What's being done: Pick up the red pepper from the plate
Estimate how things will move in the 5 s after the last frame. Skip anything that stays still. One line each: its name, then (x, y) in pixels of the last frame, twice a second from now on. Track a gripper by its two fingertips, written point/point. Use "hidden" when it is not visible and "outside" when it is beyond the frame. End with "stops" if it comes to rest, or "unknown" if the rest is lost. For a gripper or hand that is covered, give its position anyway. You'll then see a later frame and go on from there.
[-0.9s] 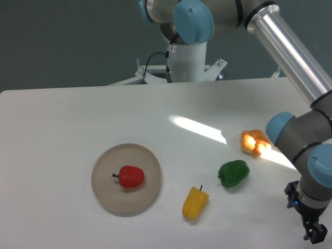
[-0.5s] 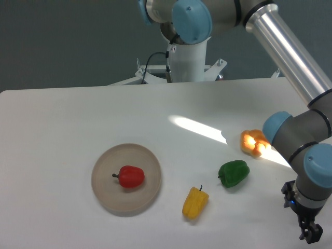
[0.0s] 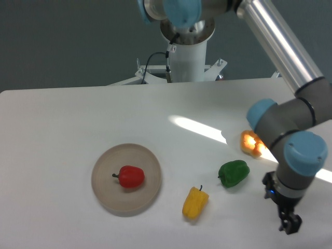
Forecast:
red pepper: (131, 177) (131, 177) (131, 177) (131, 177) (131, 177) (131, 177) (131, 177) (131, 177) (131, 178) (133, 177) (150, 169)
robot gripper: (292, 231)/(281, 210) (234, 204)/(227, 184) (180, 186)/(175, 166) (148, 185)/(144, 165) (133, 187)/(130, 167) (133, 191)/(130, 171) (133, 193)/(130, 173) (132, 193)/(130, 173) (133, 191)/(130, 175) (135, 190)/(133, 173) (154, 182)/(150, 166)

